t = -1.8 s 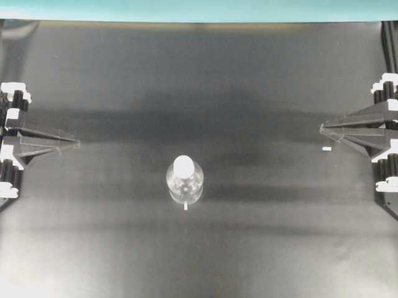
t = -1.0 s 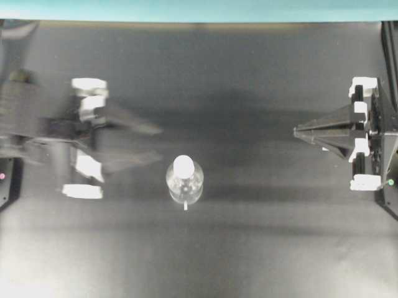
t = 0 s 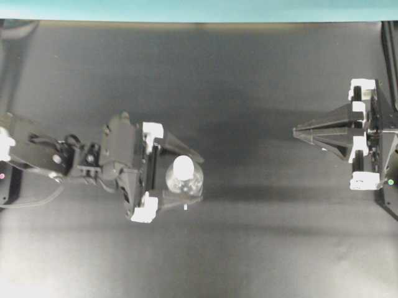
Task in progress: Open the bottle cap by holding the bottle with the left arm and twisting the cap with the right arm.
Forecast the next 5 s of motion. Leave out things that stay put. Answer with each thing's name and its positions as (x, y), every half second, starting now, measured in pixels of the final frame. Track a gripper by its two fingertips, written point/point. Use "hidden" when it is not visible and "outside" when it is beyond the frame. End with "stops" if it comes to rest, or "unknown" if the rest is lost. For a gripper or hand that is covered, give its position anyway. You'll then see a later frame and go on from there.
robot's left gripper: (210, 151)/(206, 196) (208, 162)/(205, 203) (204, 164)/(202, 203) (200, 166)/(199, 204) (201, 172)/(200, 205) (201, 175)/(199, 208) stops
robot's right gripper: (301, 134)/(301, 129) (301, 133)/(301, 128) (301, 133)/(301, 128) (301, 135)/(301, 130) (302, 136)/(302, 130) (299, 155)/(299, 151) (251, 179)/(266, 143) (182, 173)/(217, 145) (167, 178)/(203, 153) (176, 172)/(197, 157) (183, 175)/(198, 158)

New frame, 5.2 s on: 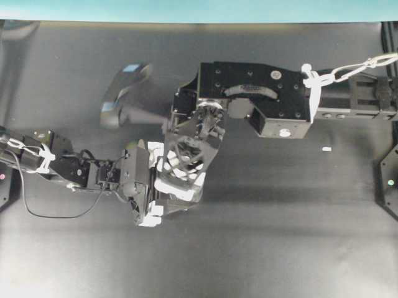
robot's right gripper: (185, 177)/(194, 157) (194, 179)/(188, 157) (197, 179)/(184, 159) (196, 179)/(183, 158) (202, 185)/(183, 147) (182, 172)/(203, 133) (167, 177)/(202, 149) (173, 181)/(205, 155) (179, 176)/(197, 160) (183, 179)/(192, 157) (191, 181)/(185, 158)

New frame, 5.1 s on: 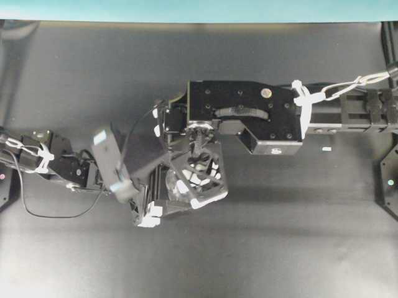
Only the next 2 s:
robot's right gripper: (192, 181)/(183, 158) (192, 180)/(181, 158) (193, 183)/(180, 156) (195, 184)/(181, 140) (211, 179)/(205, 130)

